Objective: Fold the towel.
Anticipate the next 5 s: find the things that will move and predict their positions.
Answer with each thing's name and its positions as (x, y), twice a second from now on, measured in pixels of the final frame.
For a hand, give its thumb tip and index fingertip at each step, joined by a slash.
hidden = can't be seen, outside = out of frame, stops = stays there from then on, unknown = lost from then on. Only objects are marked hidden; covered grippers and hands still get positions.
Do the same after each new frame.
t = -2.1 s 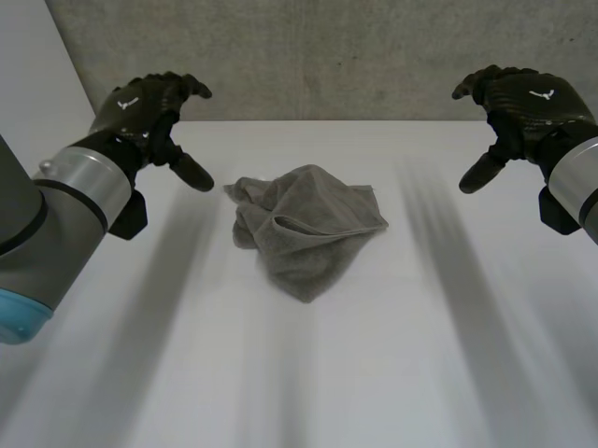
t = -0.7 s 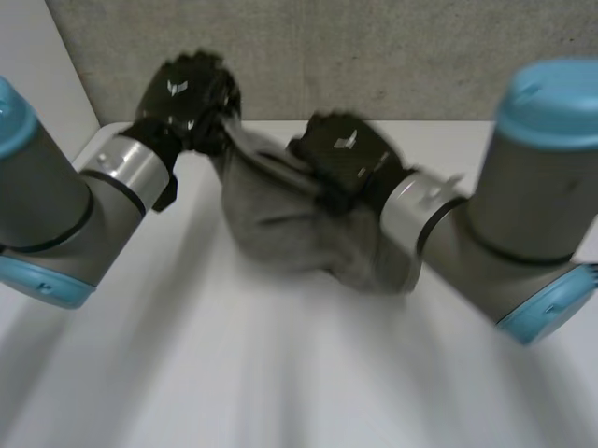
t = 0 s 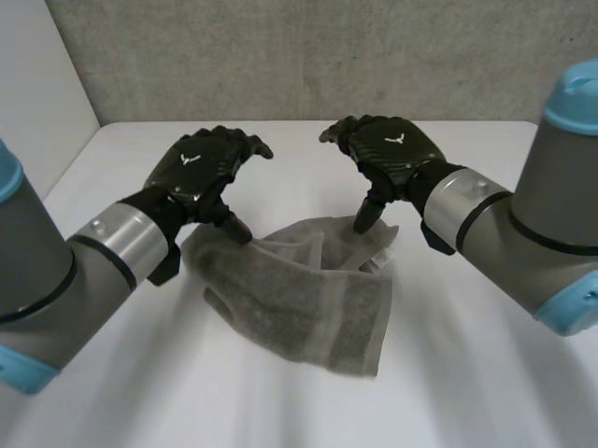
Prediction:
grey towel: (299, 289) (299, 289) (299, 289) (293, 287) (283, 284) (280, 288) (286, 294) (299, 302) (297, 293) (320, 131) (283, 229)
left hand: (246, 239)/(270, 155) (290, 317)/(322, 244) (272, 313)/(300, 249) (253, 299)/(276, 251) (239, 288)/(260, 253) (236, 298)/(258, 260) (236, 304)/(260, 264) (235, 315)/(262, 272) (223, 277)/(243, 240) (215, 82)/(233, 45) (240, 230)/(270, 176)
right hand: (360, 229)/(322, 139) (327, 249)/(297, 177) (345, 269)/(316, 212) (357, 281)/(329, 243) (363, 273)/(335, 240) (359, 259)/(333, 221) (362, 258)/(342, 235) (404, 264)/(381, 245) (404, 258)/(379, 235) (456, 55)/(430, 31) (450, 235)/(409, 174)

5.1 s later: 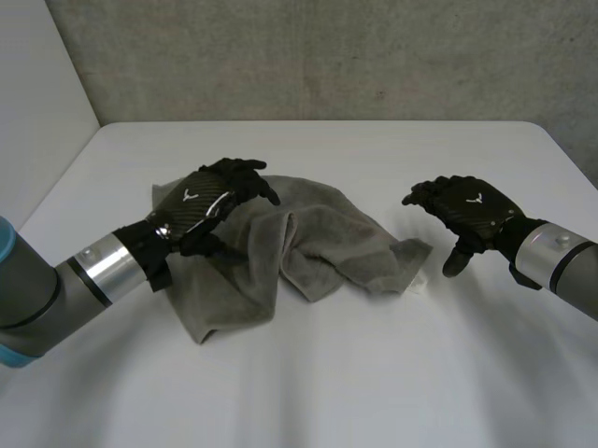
grey towel: (276, 248) (276, 248) (276, 248) (276, 248) (274, 247) (284, 248) (306, 235) (336, 175) (333, 212) (334, 228) (338, 230)
left hand: (245, 259)/(278, 203) (234, 273)/(252, 215) (223, 313)/(229, 257) (219, 337)/(224, 287) (215, 317)/(217, 277) (198, 305)/(205, 272) (182, 266)/(197, 234) (193, 144)/(209, 105) (225, 235)/(249, 200) (225, 274)/(250, 239) (204, 277)/(226, 242)
right hand: (448, 272)/(405, 203) (391, 268)/(359, 193) (332, 280)/(316, 204) (301, 292)/(299, 221) (302, 279)/(300, 236) (370, 279)/(352, 252) (457, 250)/(425, 221) (466, 111)/(445, 76) (462, 210)/(438, 175) (466, 265)/(443, 224) (477, 291)/(456, 241)

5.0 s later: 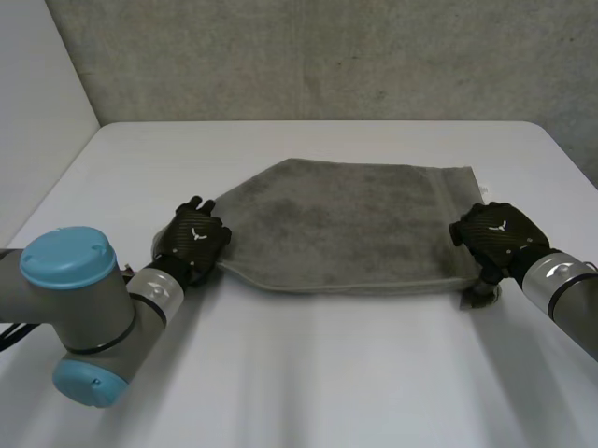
grey towel: (338, 230) (341, 232) (338, 224) (338, 225) (340, 231) (332, 209) (324, 187) (324, 198) (334, 259) (335, 262) (327, 254)
left hand: (204, 277)/(226, 242) (194, 281)/(216, 244) (177, 277)/(196, 239) (157, 284)/(181, 245) (148, 288)/(177, 246) (152, 241)/(178, 199) (156, 194)/(179, 153) (160, 207)/(186, 165) (163, 309)/(202, 264) (161, 246)/(182, 222) (173, 239)/(191, 211)
right hand: (477, 291)/(456, 241) (478, 301)/(466, 265) (497, 278)/(483, 255) (526, 266)/(508, 241) (543, 265)/(522, 239) (527, 239)/(505, 211) (510, 212)/(488, 183) (509, 215)/(486, 186) (533, 263)/(506, 237) (520, 240)/(494, 220) (478, 216)/(458, 195)

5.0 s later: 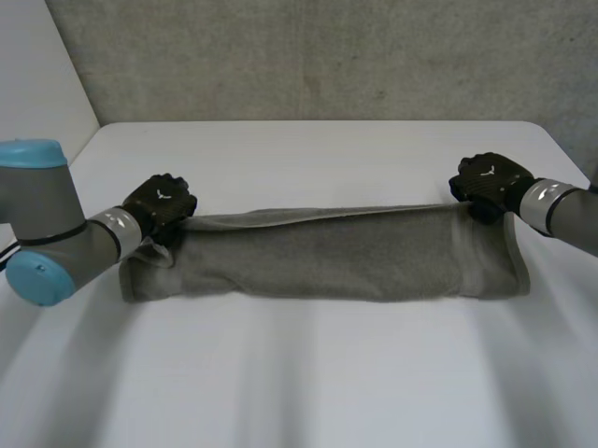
grey towel: (327, 254) (327, 247) (325, 247) (325, 247) (324, 246) (324, 247) (324, 247) (340, 249) (381, 253) (374, 257) (336, 261)
left hand: (173, 239)/(191, 211) (186, 231)/(202, 203) (193, 233)/(219, 190) (192, 232)/(222, 180) (152, 212)/(181, 153) (177, 241)/(203, 177) (183, 269)/(203, 198) (177, 272)/(194, 200) (175, 272)/(190, 198) stops
right hand: (478, 216)/(458, 195) (469, 215)/(450, 191) (460, 232)/(426, 178) (462, 227)/(429, 169) (462, 232)/(427, 175) (479, 262)/(442, 199) (497, 289)/(461, 232) (518, 267)/(494, 226) (574, 243)/(564, 201) (470, 253)/(459, 217) (259, 285)/(237, 259)

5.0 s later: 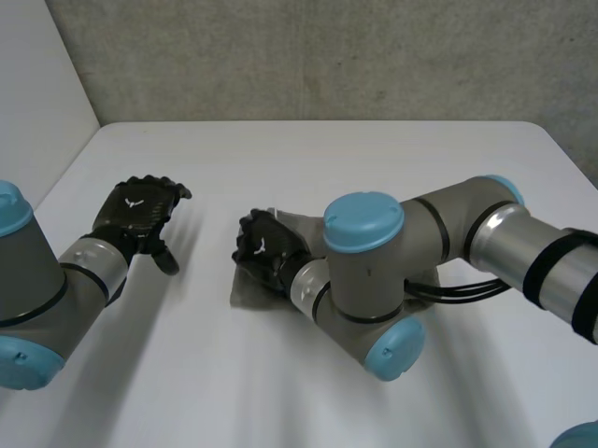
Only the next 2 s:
grey towel: (336, 261) (336, 261) (339, 264) (312, 267) (295, 267)
left hand: (174, 270)/(190, 196) (227, 292)/(253, 218) (251, 324)/(281, 248) (229, 335)/(257, 251) (173, 279)/(188, 197)
right hand: (259, 285)/(237, 259) (372, 302)/(344, 253) (441, 309)/(414, 268) (346, 268)/(314, 232) (276, 291)/(241, 253)

